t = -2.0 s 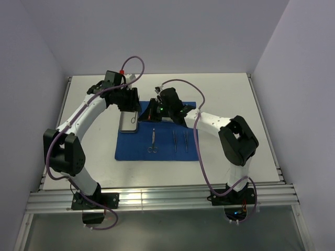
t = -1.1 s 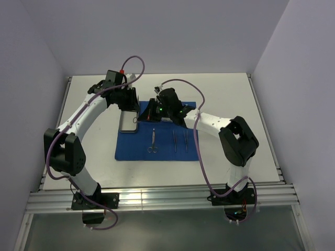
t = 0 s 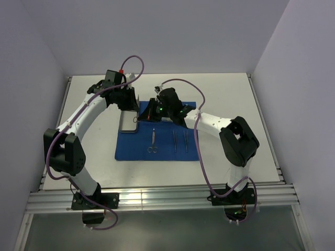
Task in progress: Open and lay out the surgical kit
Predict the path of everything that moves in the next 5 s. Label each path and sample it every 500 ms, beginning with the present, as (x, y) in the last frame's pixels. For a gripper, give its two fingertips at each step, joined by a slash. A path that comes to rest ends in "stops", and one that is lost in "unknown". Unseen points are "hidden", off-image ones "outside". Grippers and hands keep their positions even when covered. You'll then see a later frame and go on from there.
steel scissors: (138, 109) (137, 109) (136, 116) (135, 136) (139, 138) (140, 139) stops
left gripper: (139, 110)/(136, 111) (139, 111)/(136, 112) (138, 119)/(135, 120) (137, 139)/(134, 139) (141, 142)/(138, 142) (141, 144)/(138, 144) stops
right gripper: (137, 119)/(139, 121) (136, 118)/(139, 121) (139, 116)/(146, 120) (150, 111)/(165, 114) (156, 113)/(171, 117) stops

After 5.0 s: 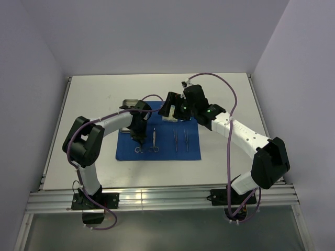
rectangular metal tray: (129, 116) (129, 116) (129, 116) (129, 116) (129, 116) (129, 116) (128, 116) (129, 114) (131, 110) (134, 108) (138, 106)
left gripper: (143, 145)/(140, 145) (143, 144)/(140, 144) (145, 126)/(140, 126) (139, 116)/(134, 116) (134, 112)/(130, 113) (136, 114)/(132, 114) (137, 115)/(134, 116) (135, 116)/(133, 116) (131, 117)/(130, 115) (131, 116)/(131, 114) (135, 114)/(135, 112)
right gripper: (158, 114)/(173, 118) (158, 115)/(173, 119) (158, 115)/(173, 119) (162, 112)/(177, 117) (165, 111)/(181, 116) (166, 111)/(182, 116) (168, 112)/(183, 117) (173, 109)/(188, 115) (183, 103)/(198, 111) (190, 102)/(204, 110) (190, 105)/(204, 112)

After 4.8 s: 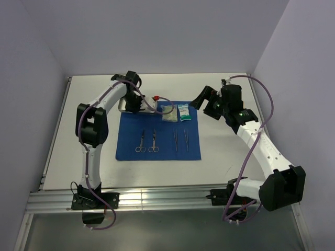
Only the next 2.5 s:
left gripper: (135, 113)/(135, 111) (136, 116)/(136, 113) (137, 117)/(137, 114) (138, 118)/(138, 116) (140, 108)/(140, 104) (130, 110)/(136, 91)
right gripper: (190, 105)/(204, 112) (189, 105)/(204, 112) (189, 105)/(204, 112) (189, 106)/(204, 113) (189, 106)/(204, 113) (195, 111)/(209, 116)

